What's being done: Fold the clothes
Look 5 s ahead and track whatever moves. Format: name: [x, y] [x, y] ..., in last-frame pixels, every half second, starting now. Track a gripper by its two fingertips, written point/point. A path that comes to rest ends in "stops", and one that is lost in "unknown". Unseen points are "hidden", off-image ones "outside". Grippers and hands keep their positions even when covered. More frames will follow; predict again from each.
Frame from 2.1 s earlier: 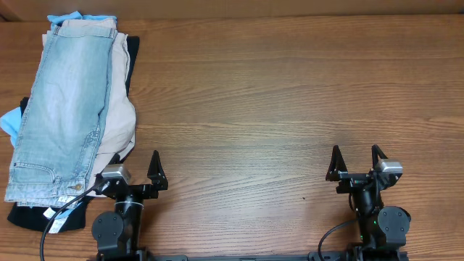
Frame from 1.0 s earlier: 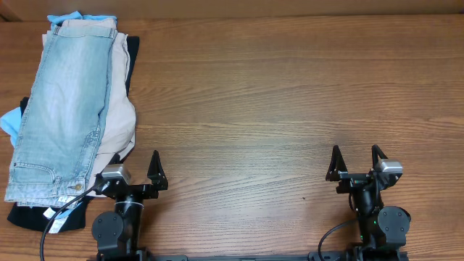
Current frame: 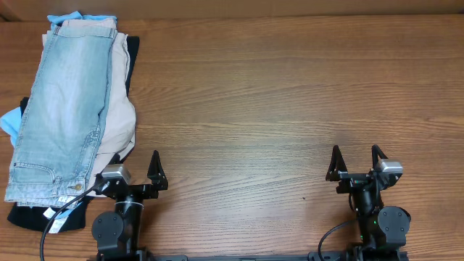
robot's left gripper: [119, 155]/[155, 152] [119, 155]/[155, 152] [119, 155]/[155, 152] [119, 155]/[155, 152] [119, 155]/[155, 152] [119, 155]/[155, 152] [119, 153]/[159, 153] [104, 132]/[148, 130] [106, 101]/[146, 99] [95, 89]/[129, 88] [88, 109]/[108, 108]
robot's right gripper: [336, 147]/[373, 146] [336, 147]/[373, 146] [336, 147]/[373, 146] [336, 147]/[373, 146] [336, 147]/[373, 146] [341, 143]/[379, 141] [343, 142]/[384, 139] [353, 119]/[398, 114] [323, 69]/[357, 69] [299, 70]/[322, 70] [271, 81]/[291, 79]

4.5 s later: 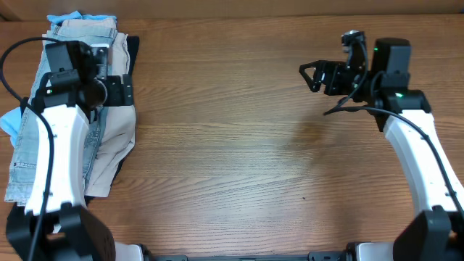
light blue denim shorts: [64, 116] [64, 116] [63, 116] [91, 113] [157, 107] [213, 100] [236, 98] [236, 98] [233, 98] [248, 102] [322, 121]
robot's left gripper: [95, 89]/[129, 88] [88, 109]/[108, 108] [96, 120]/[97, 120] [98, 92]/[99, 92] [223, 75]/[227, 78] [211, 62]/[245, 75] [128, 60]/[164, 57] [127, 62]/[163, 58] [127, 62]/[163, 58] [128, 62]/[163, 60] [165, 58]/[200, 65]
robot's right gripper: [299, 70]/[322, 70] [271, 81]/[291, 79] [273, 82]/[289, 80] [295, 78]/[309, 78] [349, 81]/[366, 87] [335, 92]/[357, 98] [215, 122]/[236, 112] [198, 144]/[219, 131] [211, 138]/[212, 138] [295, 79]/[296, 79] [397, 100]/[421, 120]

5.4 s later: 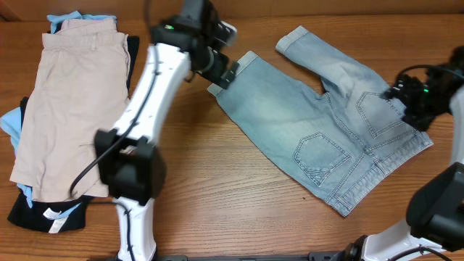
light blue denim shorts: [327, 123] [326, 123] [318, 125] [302, 131] [289, 136] stops
robot's left gripper: [209, 65]/[237, 81] [226, 88]/[246, 107] [205, 107]/[230, 123] [174, 151]/[205, 160] [170, 161]/[202, 170] [181, 89]/[216, 97] [210, 52]/[239, 65] [217, 65]/[242, 78] [232, 54]/[244, 61] [241, 50]/[242, 50] [222, 54]/[239, 62]
robot's right gripper: [377, 96]/[398, 116] [344, 85]/[367, 100] [344, 83]/[368, 98] [344, 81]/[369, 97] [344, 79]/[369, 95] [344, 78]/[369, 93] [337, 77]/[363, 92] [338, 76]/[363, 91] [338, 74]/[364, 88] [336, 72]/[361, 84] [328, 93]/[351, 105]

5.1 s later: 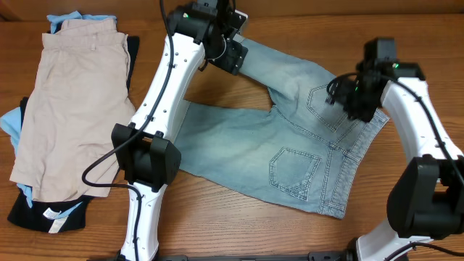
light blue denim shorts: [289, 136] [286, 140] [289, 152] [291, 154] [291, 154] [280, 155] [264, 158] [254, 159] stops
robot's left gripper: [218, 53]/[242, 64] [212, 58]/[242, 72] [211, 61]/[241, 76] [240, 43]/[267, 61] [256, 88]/[282, 93] [262, 89]/[262, 89] [206, 94]/[209, 95] [187, 75]/[216, 81] [205, 75]/[207, 75] [204, 92]/[204, 92] [208, 77]/[208, 77]
robot's right gripper: [327, 101]/[349, 112] [307, 133]/[328, 145] [312, 158]/[334, 173] [320, 129]/[347, 147] [329, 111]/[358, 129] [330, 109]/[359, 127] [330, 109]/[359, 126] [328, 95]/[357, 111] [325, 98]/[354, 112] stops

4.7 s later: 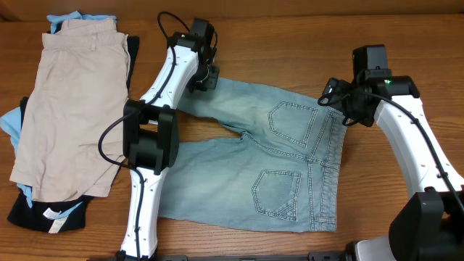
light blue denim shorts: [254, 159] [253, 156] [246, 145] [244, 144] [244, 144] [244, 143] [241, 142] stops
robot's left gripper: [205, 87]/[205, 87] [211, 69]/[211, 69] [216, 48]/[216, 48] [188, 44]/[220, 49] [175, 83]/[202, 87] [176, 72]/[200, 74] [160, 96]/[187, 98] [135, 81]/[169, 81] [142, 44]/[185, 45] [144, 148]/[183, 137] [132, 220]/[150, 186]
robot's right gripper: [325, 99]/[355, 112] [325, 97]/[354, 111] [325, 97]/[354, 111] [324, 95]/[355, 109] [324, 95]/[355, 110] [324, 96]/[355, 110] [324, 95]/[355, 109] [325, 98]/[358, 111] [358, 113]/[393, 132] [345, 153]/[378, 178] [325, 145]/[357, 168]

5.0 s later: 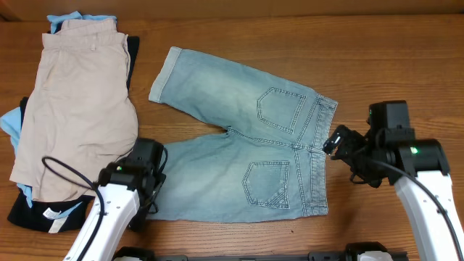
light blue denim shorts: [237, 142] [237, 142] [237, 142] [237, 143] [236, 143] [240, 139] [243, 127] [248, 121] [254, 120] [259, 118] [259, 118]
robot's left gripper: [132, 220]/[150, 186] [134, 225]/[144, 196] [138, 208]/[140, 204] [139, 207]/[140, 205] [139, 206]/[140, 205] [143, 199]/[143, 198] [137, 143]/[138, 142] [130, 129]/[132, 128] [164, 81]/[165, 80] [178, 73]/[183, 71] [159, 80]/[193, 74]
robot's right gripper: [325, 145]/[357, 168] [309, 151]/[343, 166] [310, 155]/[337, 166] [315, 195]/[333, 209] [317, 206]/[324, 214] [319, 207]/[319, 207] [338, 161]/[338, 161] [355, 165]/[355, 165] [363, 146]/[363, 146] [355, 114]/[357, 116] [339, 101]/[365, 124]

